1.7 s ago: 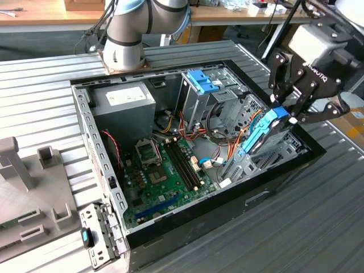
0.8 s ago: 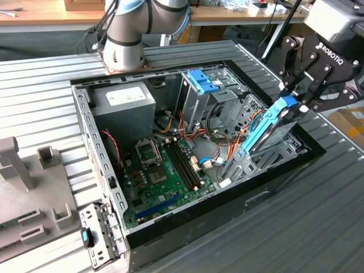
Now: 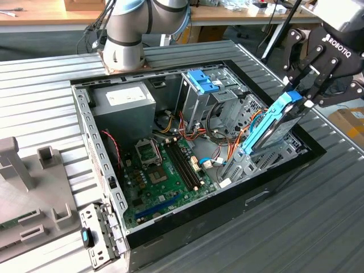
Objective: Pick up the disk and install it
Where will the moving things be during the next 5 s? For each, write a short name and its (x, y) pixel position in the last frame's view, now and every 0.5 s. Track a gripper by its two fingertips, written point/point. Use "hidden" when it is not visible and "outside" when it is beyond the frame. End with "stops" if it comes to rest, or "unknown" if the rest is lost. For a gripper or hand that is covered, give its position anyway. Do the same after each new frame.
gripper: (283, 100)/(294, 112) (292, 88)/(303, 100) (293, 87)/(304, 99) (288, 95)/(300, 107) (285, 98)/(296, 110) (286, 97)/(297, 108) (286, 95)/(297, 107) (285, 95)/(295, 107) (284, 97)/(295, 109) (284, 99)/(295, 110) (283, 102)/(293, 114)

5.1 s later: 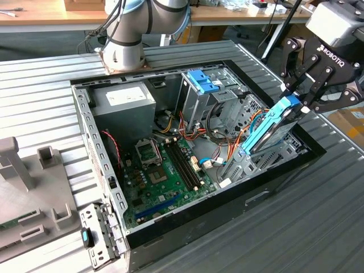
hard disk in blue caddy: (269, 131) (264, 140) (258, 148) (252, 157) stops
gripper: (283, 102)/(293, 114) (281, 101)/(295, 115) (281, 101)/(295, 115) (281, 101)/(295, 115) (281, 101)/(295, 115) (282, 100)/(296, 114) (287, 95)/(301, 108) (284, 99)/(299, 111) (280, 104)/(295, 115) (276, 109)/(292, 118) (274, 111)/(290, 120)

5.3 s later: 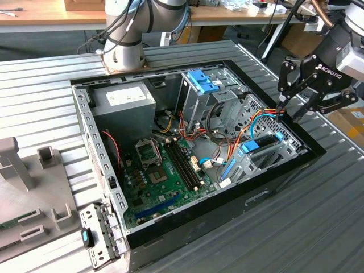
gripper: (279, 109)/(294, 117) (280, 106)/(296, 114) (279, 106)/(294, 113) (280, 106)/(296, 112) (282, 107)/(297, 112) (286, 104)/(300, 108) (287, 105)/(301, 110) (287, 105)/(300, 109) (292, 103)/(305, 107) stops

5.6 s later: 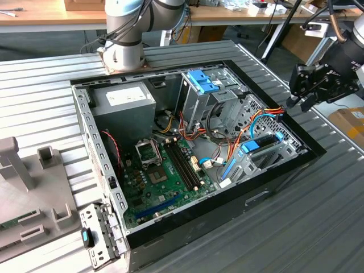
gripper: (289, 103)/(303, 106) (285, 104)/(299, 107) (285, 105)/(298, 107) (284, 105)/(298, 107) (284, 106)/(297, 108) (282, 108)/(295, 110) (281, 108)/(295, 110) (281, 109)/(294, 111) (284, 110)/(291, 111) stops

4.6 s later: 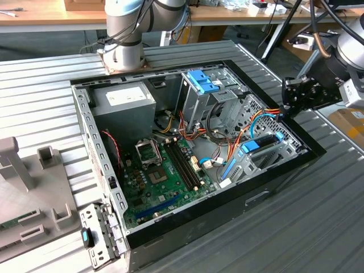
gripper: (283, 110)/(290, 111) (284, 111)/(291, 112) (286, 111)/(289, 112) (285, 112)/(288, 112) (286, 111)/(288, 111) (287, 111)/(290, 111) (284, 112)/(287, 112) (279, 113)/(282, 114) (277, 114)/(280, 115) (279, 115)/(282, 116) (281, 115)/(284, 116)

